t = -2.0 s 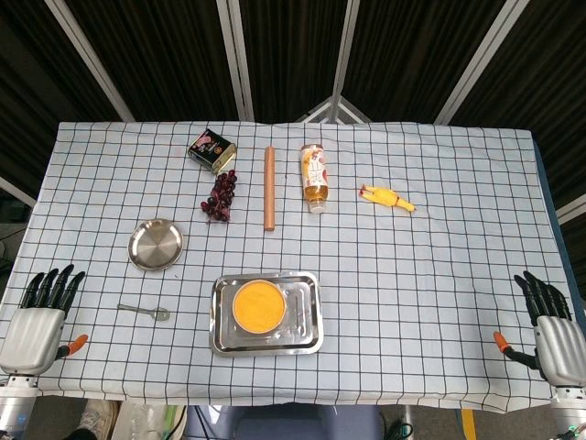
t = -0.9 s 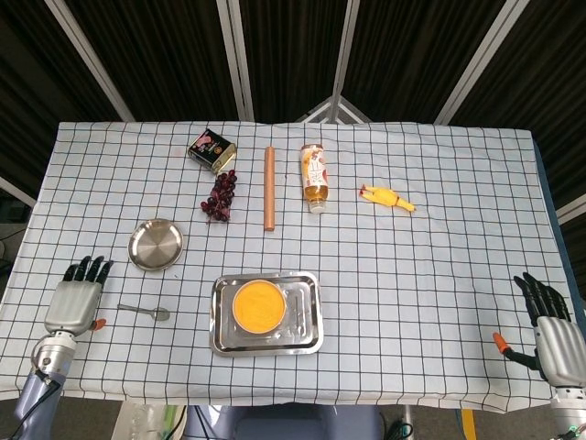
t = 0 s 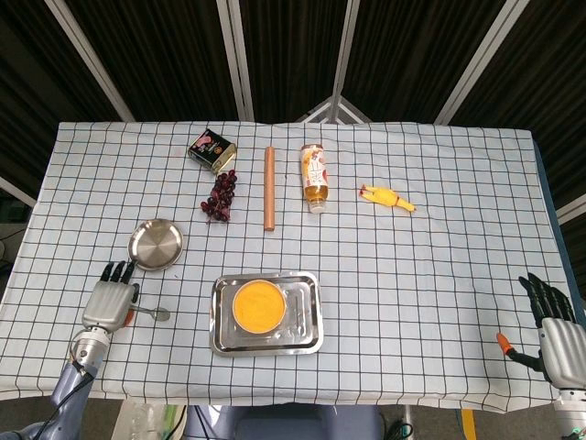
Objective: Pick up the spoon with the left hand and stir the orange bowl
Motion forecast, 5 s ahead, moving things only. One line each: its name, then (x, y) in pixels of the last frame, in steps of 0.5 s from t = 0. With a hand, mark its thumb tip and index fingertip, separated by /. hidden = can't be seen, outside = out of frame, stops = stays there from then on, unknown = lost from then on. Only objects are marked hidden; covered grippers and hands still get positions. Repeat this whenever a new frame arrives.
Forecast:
clear plastic spoon: (146, 312) (146, 313) (156, 310) (190, 297) (235, 300) (245, 302) stops
left robot hand: (131, 312)/(135, 299) (132, 313)/(135, 302) (140, 308)/(142, 300) (171, 294)/(173, 287) (217, 298)/(223, 290) (226, 302)/(233, 292) (218, 295)/(230, 238) (212, 291)/(218, 281) (221, 295)/(226, 287) (226, 298)/(231, 290) (227, 299)/(233, 291)

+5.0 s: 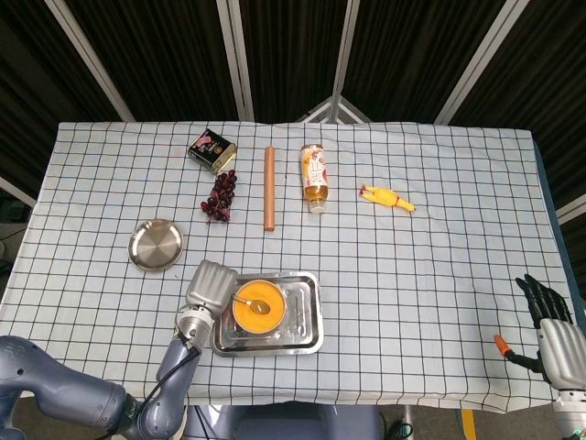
clear plastic spoon: (244, 302) (244, 302) (244, 303) (246, 294) (239, 290) (247, 279) (259, 282) (259, 282) (265, 296) (266, 303) (256, 294)
left robot hand: (227, 299)/(233, 291) (229, 299)/(234, 291) (230, 299)/(235, 291) (231, 289)/(238, 281) (229, 277)/(242, 268) (240, 260)/(256, 258) (257, 260)/(268, 260) (256, 260)/(267, 260) (266, 275)/(278, 275) (270, 282)/(281, 281) (256, 270)/(267, 269)

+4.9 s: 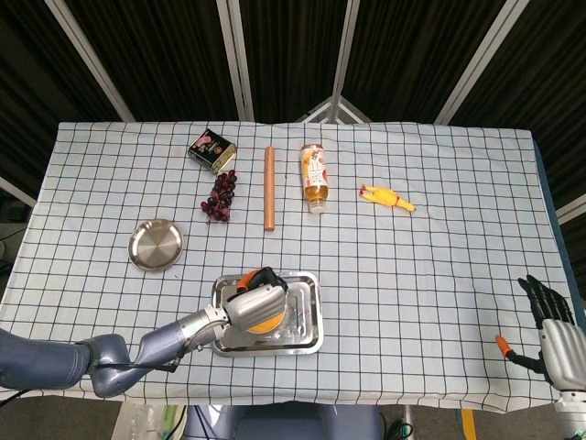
clear plastic spoon: (256, 295) (255, 289) (261, 298) (264, 303) (262, 307) (251, 308) (258, 315) (251, 308) (247, 304) (255, 305) (252, 306)
left robot hand: (256, 271)/(267, 270) (255, 266)/(266, 264) (262, 279)/(273, 275) (265, 285)/(276, 282) (262, 292)/(274, 288) (246, 292)/(259, 288) (256, 303)/(269, 299) (247, 292)/(260, 289) (242, 288)/(254, 283) (251, 289)/(264, 284) (248, 290)/(261, 285)

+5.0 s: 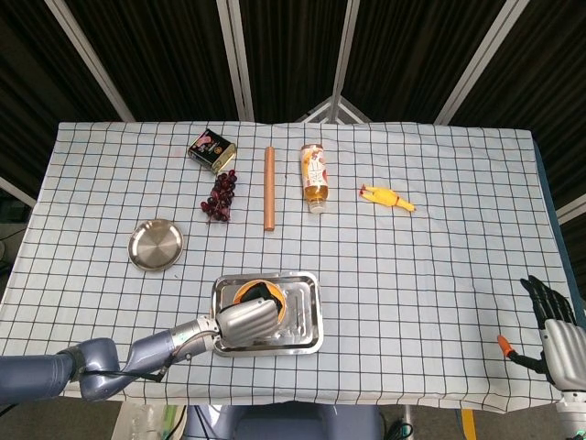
clear plastic spoon: (252, 306) (241, 299) (249, 296) (242, 291) (216, 272) (149, 245) (129, 246) (137, 246) (143, 250) stops
left robot hand: (248, 290)/(261, 285) (233, 282)/(245, 276) (240, 278)/(253, 271) (230, 274)/(242, 266) (202, 253)/(212, 243) (129, 229)/(133, 217) (107, 233)/(108, 220) (115, 237)/(114, 224) (119, 245)/(117, 230) (112, 249)/(109, 234) (106, 246)/(101, 229)

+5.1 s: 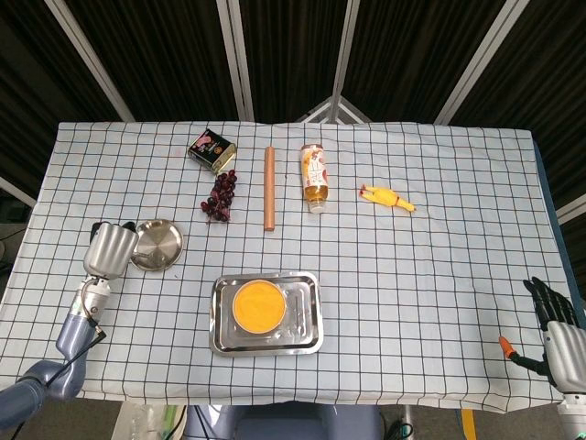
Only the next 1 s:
left robot hand: (104, 245)/(99, 228) (97, 243)/(122, 221) (99, 257)/(114, 219)

